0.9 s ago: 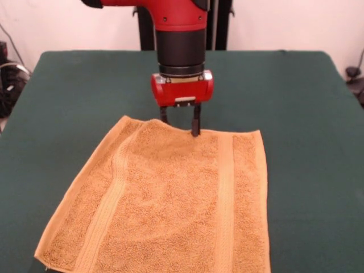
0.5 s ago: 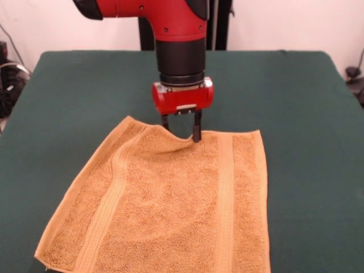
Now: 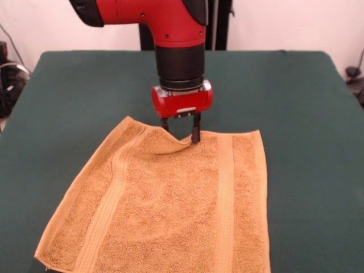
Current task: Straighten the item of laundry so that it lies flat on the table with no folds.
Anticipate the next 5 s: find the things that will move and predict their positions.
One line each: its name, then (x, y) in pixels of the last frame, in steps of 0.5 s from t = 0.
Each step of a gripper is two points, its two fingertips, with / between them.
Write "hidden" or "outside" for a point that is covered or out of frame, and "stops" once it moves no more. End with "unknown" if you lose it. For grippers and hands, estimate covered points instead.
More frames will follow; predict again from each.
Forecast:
gripper: (195, 144)/(175, 148) (194, 143)/(173, 147) (177, 126)/(157, 131) (168, 125)/(149, 129) (171, 126)/(153, 131) (168, 123)/(150, 128) (163, 115)/(146, 121) (166, 116)/(149, 122) (166, 115)/(149, 121) (163, 113)/(147, 120) (160, 110)/(146, 118)

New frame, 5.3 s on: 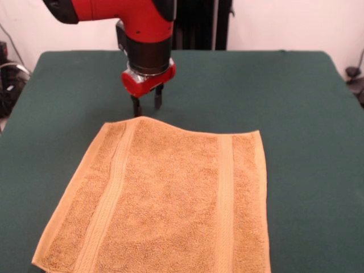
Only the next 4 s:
gripper: (157, 108)/(143, 117) (153, 82)/(134, 89) (147, 51)/(124, 56) (162, 57)/(139, 62) (170, 70)/(148, 75) (166, 69)/(142, 74) (169, 67)/(144, 72) (161, 57)/(135, 62) (147, 40)/(117, 43)

